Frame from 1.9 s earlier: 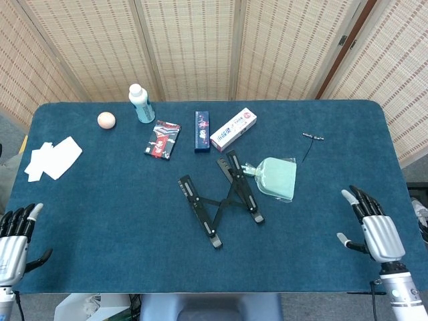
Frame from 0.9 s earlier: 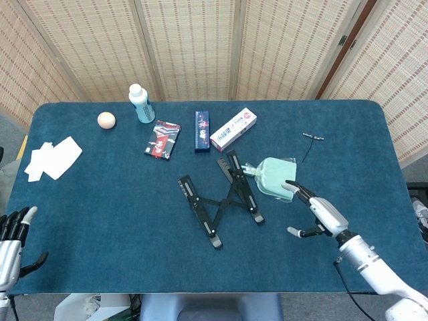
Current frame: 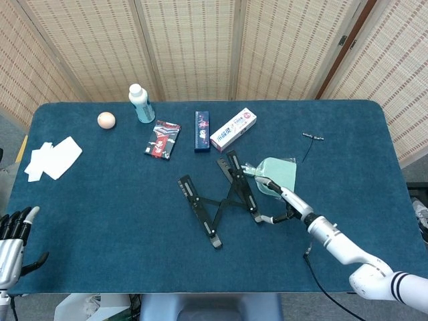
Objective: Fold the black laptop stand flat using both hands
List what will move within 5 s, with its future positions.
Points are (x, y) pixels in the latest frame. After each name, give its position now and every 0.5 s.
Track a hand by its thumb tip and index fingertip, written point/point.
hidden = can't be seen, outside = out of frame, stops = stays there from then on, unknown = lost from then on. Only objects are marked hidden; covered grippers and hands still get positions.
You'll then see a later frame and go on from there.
black folding laptop stand: (221, 200) (219, 201) (206, 212) (202, 217) (202, 217) (201, 218) (200, 221) (200, 231) stops
left robot hand: (47, 253)/(38, 207) (48, 253)/(39, 207) (47, 252)/(39, 207) (50, 253)/(42, 208) (51, 254)/(44, 208) (48, 255)/(40, 210) (47, 256)/(38, 211) (51, 255)/(44, 210) (52, 255)/(45, 209) stops
right robot hand: (261, 217)/(256, 179) (247, 221)/(242, 184) (241, 235)/(235, 197) (247, 232)/(241, 190) (246, 208)/(241, 169) (234, 207)/(227, 171) (227, 217)/(215, 181) (237, 253)/(216, 214) (245, 271)/(223, 230) (242, 266)/(220, 226) (239, 263)/(219, 225)

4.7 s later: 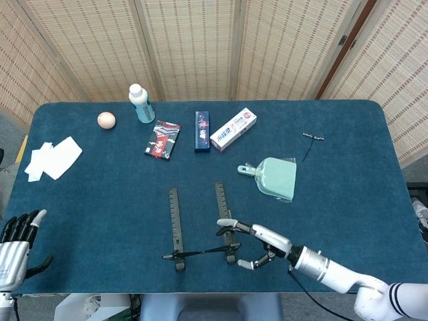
left robot hand: (52, 256)/(45, 211) (56, 256)/(50, 210) (56, 254)/(51, 209) (70, 251)/(70, 205) (96, 250)/(100, 202) (121, 256)/(135, 209) (140, 259)/(158, 216) (147, 259)/(166, 217) (152, 257)/(169, 216) (156, 253)/(171, 217) (158, 254)/(173, 223)
right robot hand: (238, 262)/(217, 222) (240, 264)/(221, 226) (243, 265)/(223, 230) (251, 262)/(230, 223) (270, 251)/(252, 202) (279, 246)/(263, 195) (283, 244)/(269, 193) (285, 244)/(272, 194) (286, 244)/(273, 194) stops

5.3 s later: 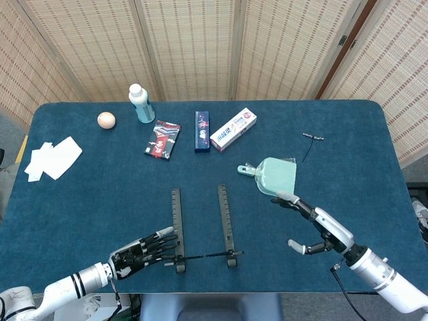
left robot hand: (159, 257)/(174, 229) (149, 251)/(166, 219) (125, 236)/(140, 195) (108, 229)/(119, 180) (103, 229)/(108, 174) (109, 225)/(113, 171) (123, 222)/(136, 176) (141, 221)/(159, 180) (158, 221)/(176, 182) (164, 222)/(181, 182) (164, 221)/(178, 181)
right robot hand: (288, 241)/(277, 193) (283, 245)/(269, 198) (265, 257)/(246, 208) (236, 253)/(217, 205) (223, 228)/(212, 177) (235, 223)/(217, 178) (249, 234)/(220, 199) (252, 239)/(221, 209) (249, 241)/(219, 213) (242, 241)/(213, 215) (236, 240)/(207, 215)

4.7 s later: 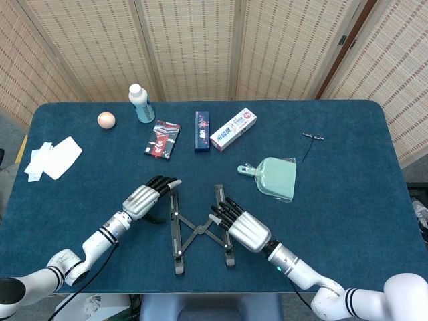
black folding laptop stand: (201, 229) (201, 229) (201, 229) (198, 227) (196, 225) (193, 225) (191, 225) stops
left robot hand: (165, 221)/(181, 181) (163, 221)/(176, 181) (165, 223)/(177, 182) (168, 225)/(180, 184) (170, 225)/(182, 185) (171, 226)/(185, 186) (173, 226)/(188, 187) (166, 221)/(182, 181) (148, 213)/(160, 171) (129, 207)/(135, 163) (121, 204)/(124, 160)
right robot hand: (238, 241)/(209, 216) (235, 239)/(206, 215) (230, 241)/(202, 215) (225, 240)/(198, 213) (220, 239)/(193, 211) (214, 237)/(188, 207) (207, 238)/(181, 208) (207, 238)/(180, 211) (204, 239)/(179, 222) (200, 237)/(178, 228) (193, 237)/(172, 231)

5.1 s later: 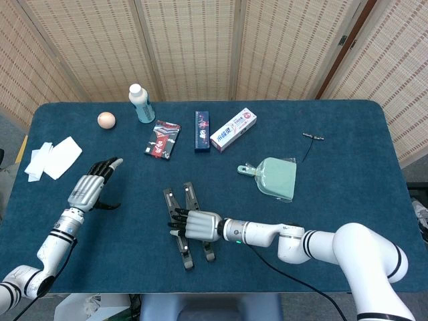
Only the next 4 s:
black folding laptop stand: (189, 225) (185, 225) (181, 225) (177, 225) stops
left robot hand: (120, 204)/(122, 160) (117, 204)/(119, 159) (116, 204)/(117, 159) (115, 205)/(117, 160) (115, 205)/(116, 161) (116, 206)/(117, 161) (113, 206)/(114, 160) (97, 207)/(96, 161) (65, 228)/(61, 180)
right robot hand: (191, 237)/(171, 232) (187, 237)/(165, 233) (182, 235)/(161, 231) (177, 234)/(156, 231) (173, 234)/(152, 231) (174, 233)/(152, 229) (184, 223)/(160, 216) (261, 201)/(240, 172) (344, 216)/(337, 176)

